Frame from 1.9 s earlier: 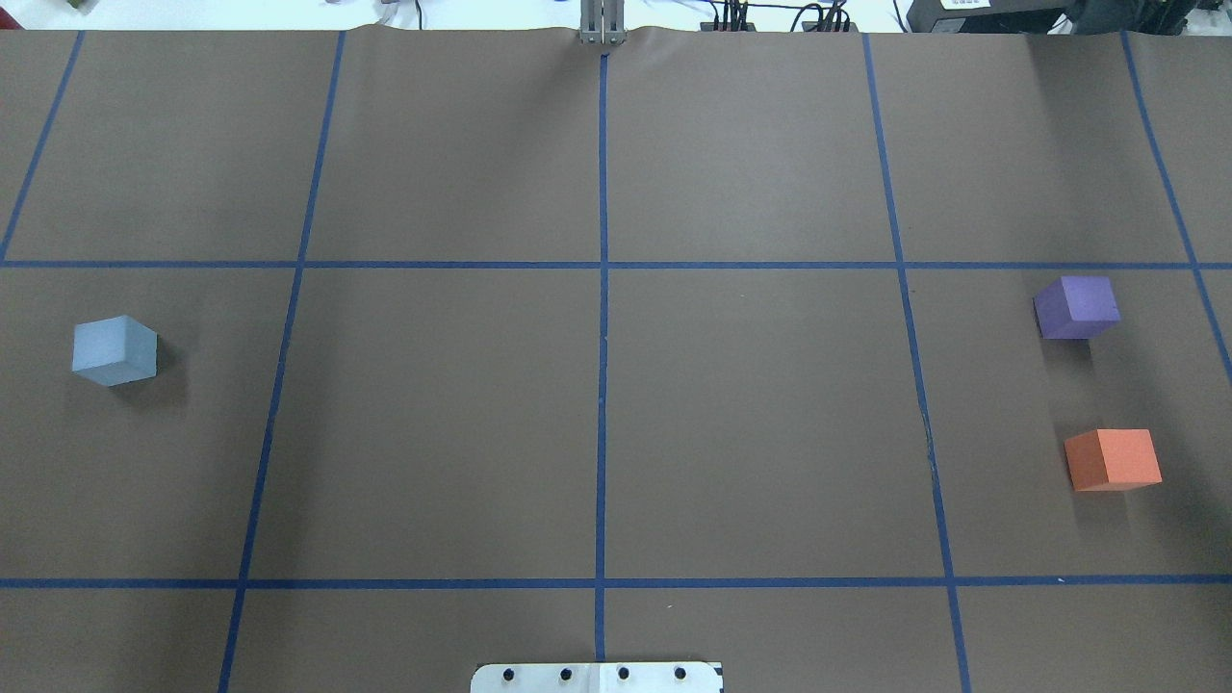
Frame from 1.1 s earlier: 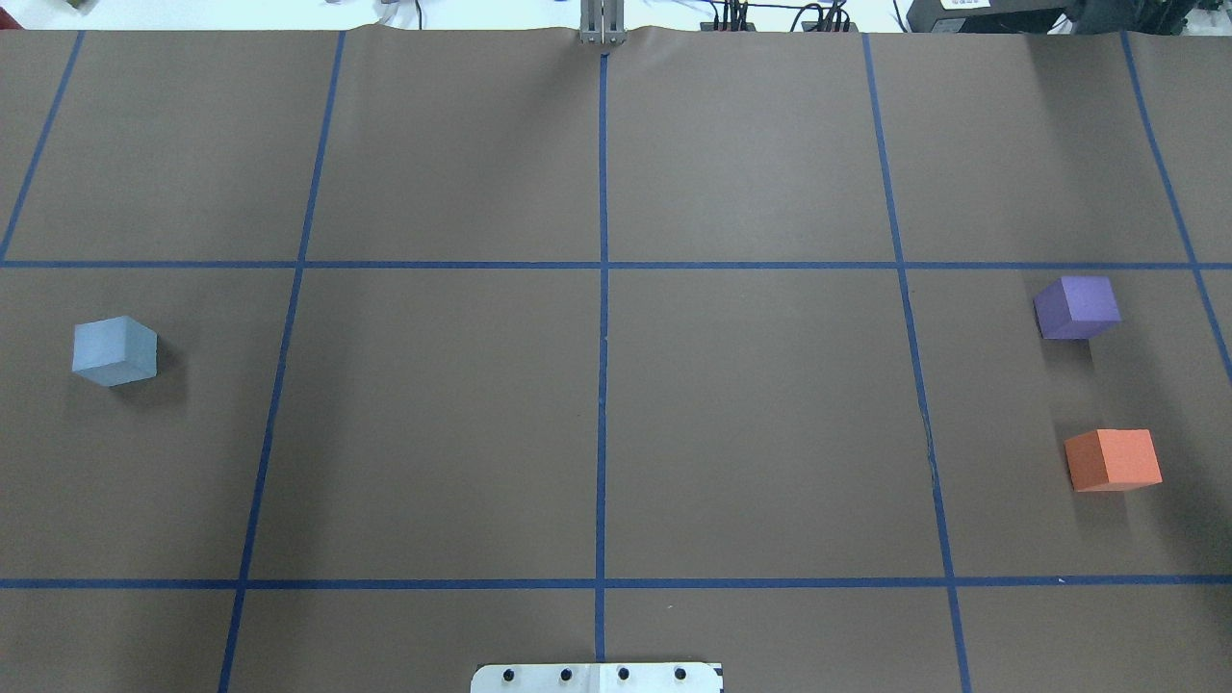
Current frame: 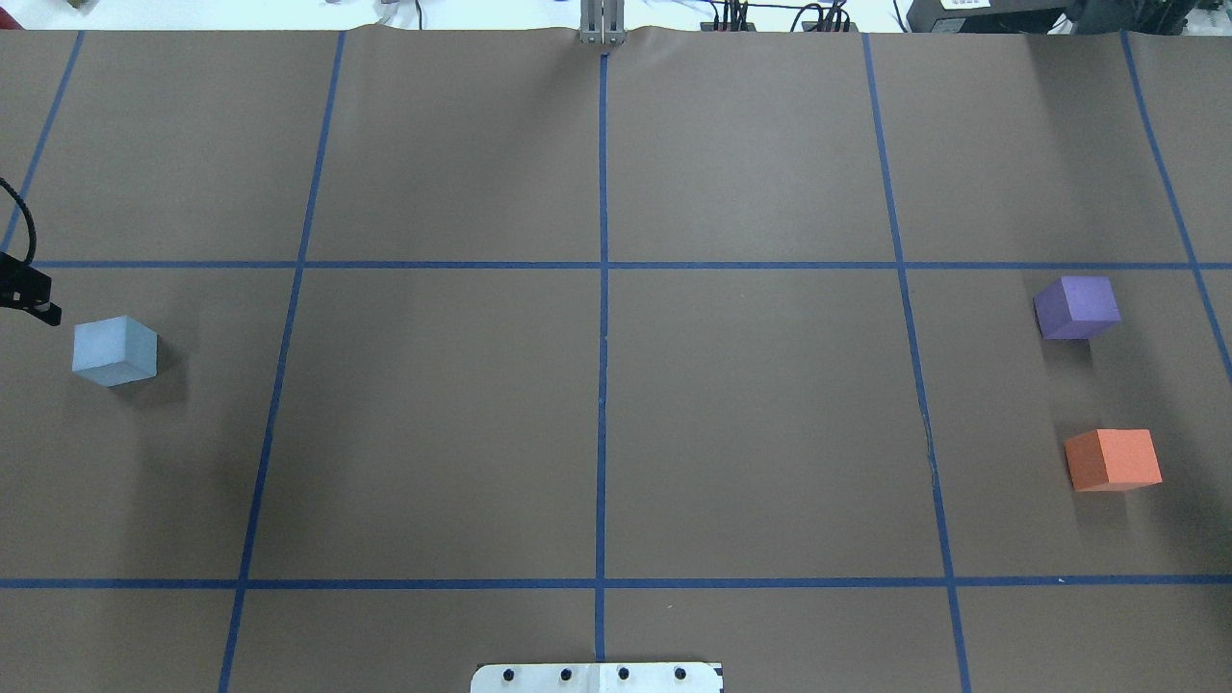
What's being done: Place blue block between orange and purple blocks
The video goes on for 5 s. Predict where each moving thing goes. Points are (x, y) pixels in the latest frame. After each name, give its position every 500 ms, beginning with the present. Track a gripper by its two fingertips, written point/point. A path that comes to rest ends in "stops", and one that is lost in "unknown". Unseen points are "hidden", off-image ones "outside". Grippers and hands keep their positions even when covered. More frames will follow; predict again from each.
light blue block: (116, 350) (116, 350) (108, 350) (110, 322) (107, 321) (105, 321) (104, 319) (103, 318) (102, 318) (102, 318) (169, 314)
robot's left gripper: outside/(55, 319) (53, 345)/(130, 325) (76, 357)/(151, 343) (75, 355)/(150, 344) (51, 343)/(125, 340) (60, 319)/(132, 323) (82, 283)/(147, 297) (73, 280)/(133, 294) (65, 283)/(135, 299) (77, 297)/(124, 307) (144, 286)/(189, 288)

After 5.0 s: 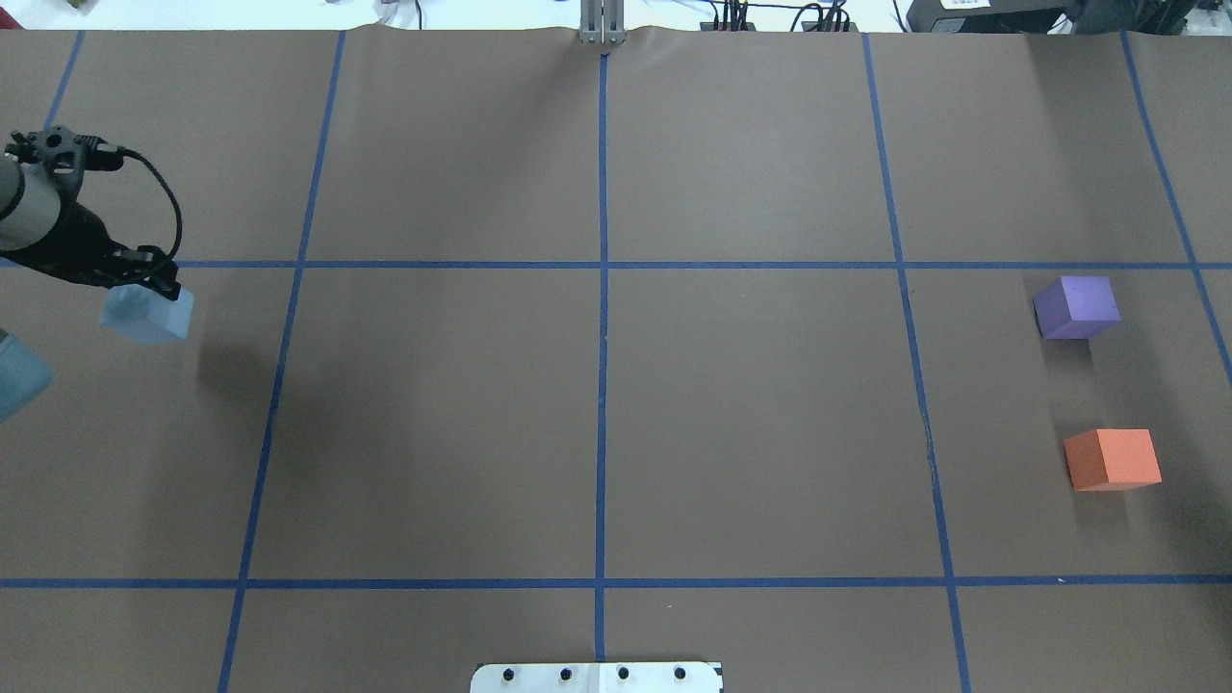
light blue block: (148, 312) (381, 334) (614, 355) (745, 390) (755, 404) hidden hidden (735, 406) stops
robot's left gripper: (132, 289)/(176, 293) (368, 291)/(414, 288) (617, 310)/(659, 305) (722, 371)/(763, 370) (725, 388)/(766, 388) (724, 370)/(798, 370) (659, 303)/(740, 297) (456, 274)/(537, 271) (422, 282)/(504, 281) stops
robot's right gripper: outside outside outside outside (1215, 321)/outside (1087, 317)/(1143, 314) (880, 343)/(946, 352) (708, 379)/(778, 393) (700, 371)/(772, 381) (703, 401)/(774, 399) (698, 410)/(765, 399)

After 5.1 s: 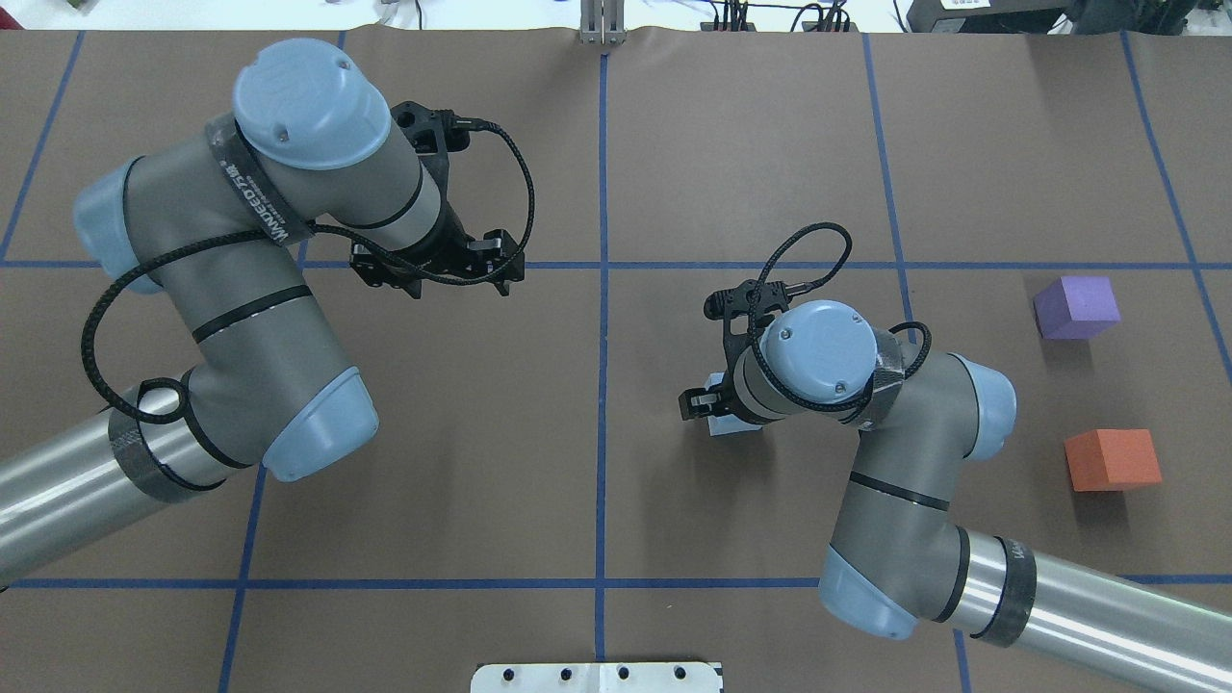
light blue block: (735, 404) (909, 390) (1082, 376) (1168, 382) (1127, 366) (1097, 377) stops
robot's left gripper: (423, 288)/(504, 287) (423, 289)/(503, 287) (429, 293)/(509, 289) (433, 295)/(513, 290) (437, 296)/(518, 291) (442, 298)/(523, 292) (443, 301)/(524, 295) (329, 274)/(416, 272) outside/(78, 254) outside outside
robot's right gripper: (697, 409)/(761, 398) (755, 382)/(799, 376) (1055, 347)/(1102, 342) (1128, 380)/(1175, 379) (1086, 359)/(1129, 362) (1061, 373)/(1103, 375) (1053, 372)/(1113, 374) (1142, 346)/(1213, 354) outside outside outside

